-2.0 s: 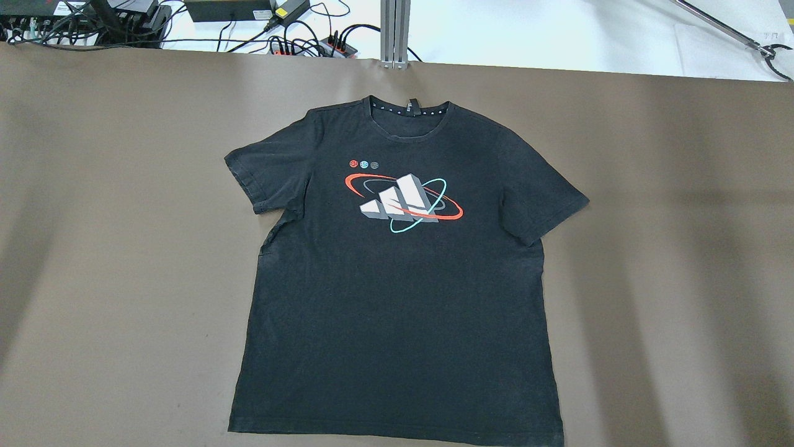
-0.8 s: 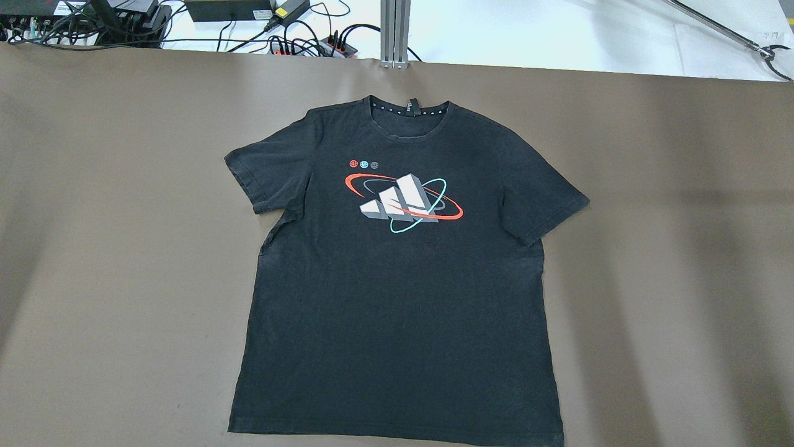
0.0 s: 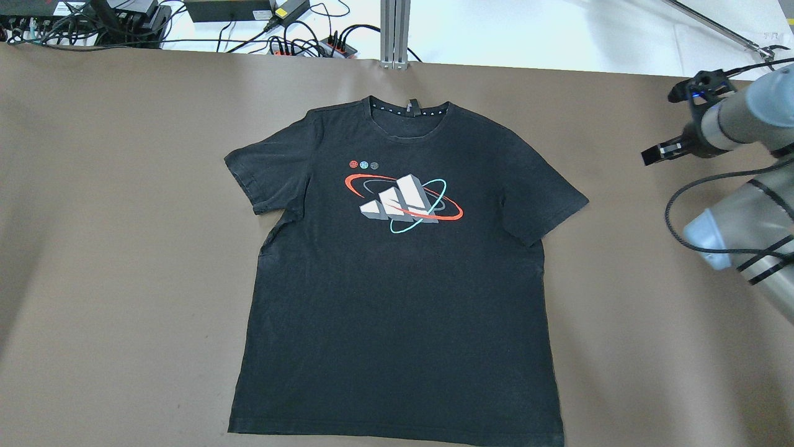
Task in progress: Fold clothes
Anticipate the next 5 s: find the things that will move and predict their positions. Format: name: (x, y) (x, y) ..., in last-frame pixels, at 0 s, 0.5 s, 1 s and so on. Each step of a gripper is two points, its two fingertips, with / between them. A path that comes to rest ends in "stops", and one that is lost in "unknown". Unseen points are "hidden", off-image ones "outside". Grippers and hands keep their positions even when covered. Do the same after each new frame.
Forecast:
robot's left gripper: outside outside outside outside outside outside outside outside/(4, 105) (141, 113)/(177, 121) (205, 140)/(232, 147) (216, 155)/(235, 160)
robot's right gripper: (579, 175)/(618, 170) (568, 190)/(597, 189) (572, 195)/(589, 194) (573, 191)/(575, 191) (525, 166)/(525, 166) (485, 169)/(486, 169) (468, 179)/(479, 180) (452, 181)/(492, 182) (468, 188)/(509, 189) (478, 187)/(519, 188) (483, 189)/(524, 191)

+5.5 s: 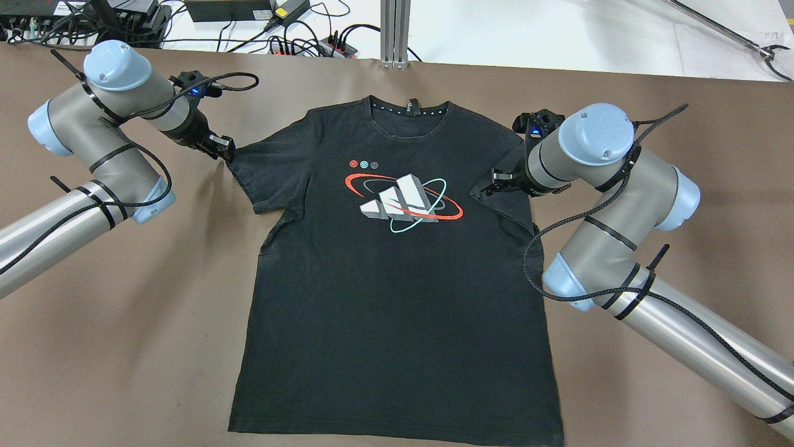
robot's left gripper: (218, 157)/(232, 161) (222, 157)/(234, 160) (233, 155)/(234, 155) (267, 144)/(267, 144) (324, 148)/(324, 148) (337, 153)/(338, 153) (346, 161)/(347, 161) (350, 163)/(361, 162) (343, 172)/(382, 162) (326, 241)/(367, 232) (323, 252)/(364, 243)
robot's right gripper: (487, 192)/(528, 193) (490, 194)/(531, 195) (490, 194)/(531, 195) (493, 194)/(534, 196) (495, 194)/(536, 196) (496, 196)/(537, 197) (500, 198)/(540, 199) (505, 201)/(546, 203) (511, 210)/(553, 221) (548, 292)/(585, 316) (547, 382)/(573, 401)

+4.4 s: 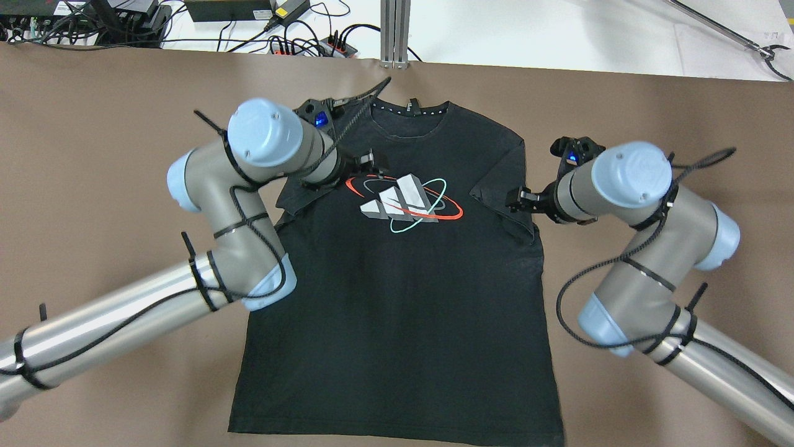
robot's left gripper: (329, 235)/(369, 225) (323, 252)/(364, 243) (325, 252)/(366, 243) (324, 252)/(366, 243) (323, 252)/(364, 243) (304, 265)/(345, 254) (220, 339)/(262, 324) (206, 410)/(238, 397) (212, 432)/(238, 422) (222, 431)/(239, 424) (229, 428)/(235, 426)
robot's right gripper: (547, 280)/(586, 303) (546, 369)/(571, 389) (547, 423)/(573, 443) (549, 433)/outside (553, 439)/(563, 446) (557, 443)/(557, 443) stops

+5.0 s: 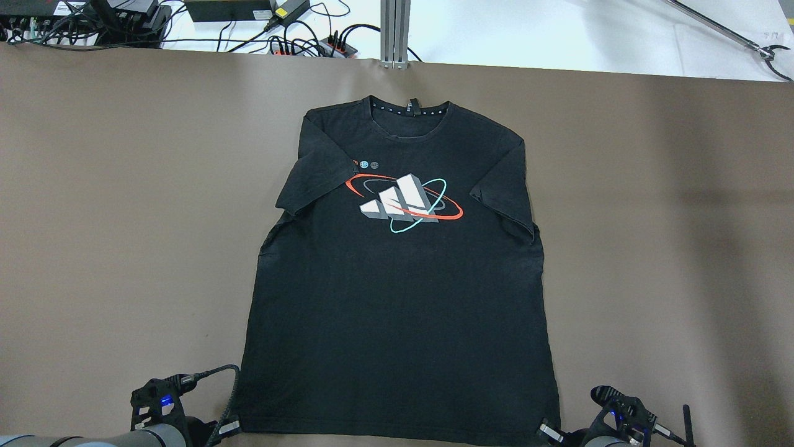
black printed T-shirt: (399, 274) (399, 274) (395, 281) (397, 269) (399, 245) (400, 213) (404, 200) (405, 196) (405, 192) (396, 187) (396, 187)
robot's left gripper: (231, 427)/(234, 426) (224, 424)/(225, 424) (217, 427)/(217, 427) (256, 350)/(257, 350) (250, 226)/(251, 226) (233, 188)/(234, 188) (238, 162)/(238, 162) (256, 143)/(256, 143) (269, 136)/(270, 136) (263, 123)/(265, 122) (245, 120)/(268, 110)
robot's right gripper: (555, 442)/(555, 442) (554, 442)/(555, 442) outside (549, 340)/(549, 341) (558, 231)/(558, 231) (571, 186)/(571, 186) (569, 156)/(569, 156) (559, 146)/(559, 146) (550, 136)/(550, 136) (534, 113)/(545, 119) (526, 110)/(554, 127)

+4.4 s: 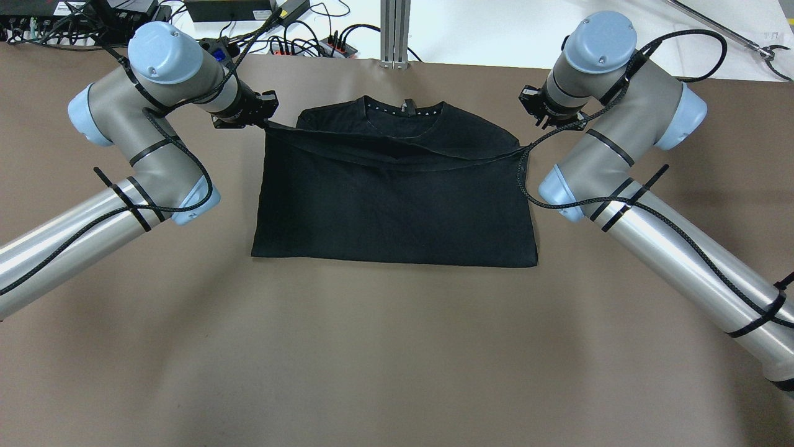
black printed T-shirt: (396, 187) (396, 187) (396, 187) (396, 187) (396, 187) (396, 188) (402, 201) (428, 265) (445, 315) (447, 324) (447, 324)
robot's left gripper: (265, 125)/(266, 124) (250, 120)/(267, 113) (236, 111)/(267, 98) (242, 104)/(273, 91) (248, 99)/(279, 86) (250, 98)/(281, 84) (249, 100)/(280, 86) (249, 101)/(281, 88) (249, 104)/(279, 90) (258, 156)/(288, 139) (269, 244)/(297, 229)
robot's right gripper: (534, 116)/(544, 122) (525, 101)/(553, 118) (534, 177)/(563, 195) (525, 233)/(552, 248) (515, 255)/(539, 268) (523, 262)/(527, 264) (538, 302)/(540, 303) outside outside (468, 432)/outside (462, 399)/(509, 423)

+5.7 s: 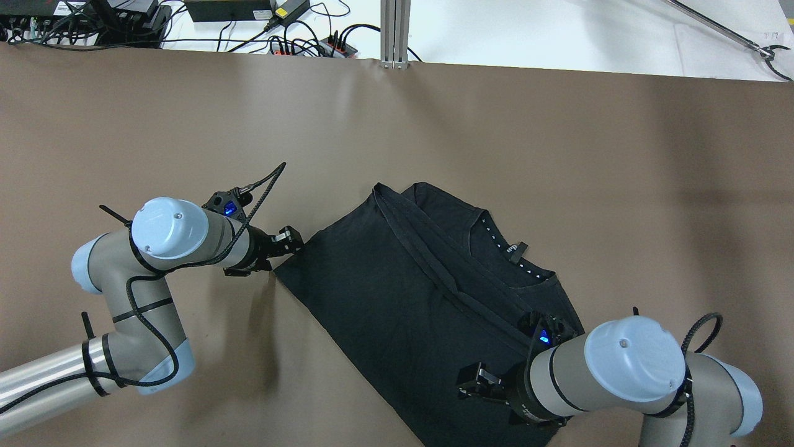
black printed T-shirt: (447, 324) (447, 323) (447, 322) (448, 322) (414, 302) (384, 277) (383, 242) (384, 236) stops
robot's left gripper: (270, 267)/(298, 252) (265, 279)/(293, 265) (270, 280)/(293, 269) (283, 273)/(284, 272) (256, 231)/(257, 231) (281, 142)/(282, 141) (326, 100)/(327, 99) (345, 92)/(348, 91) (304, 100)/(336, 94) (272, 113)/(309, 107) (262, 106)/(299, 99)
robot's right gripper: (459, 396)/(506, 419) (458, 390)/(505, 413) (458, 388)/(504, 412) (460, 384)/(506, 409) (463, 367)/(508, 392) (466, 343)/(509, 367) (470, 336)/(513, 361) (470, 333)/(512, 357) (437, 326)/(482, 342) (418, 325)/(448, 318) (405, 319)/(427, 311)

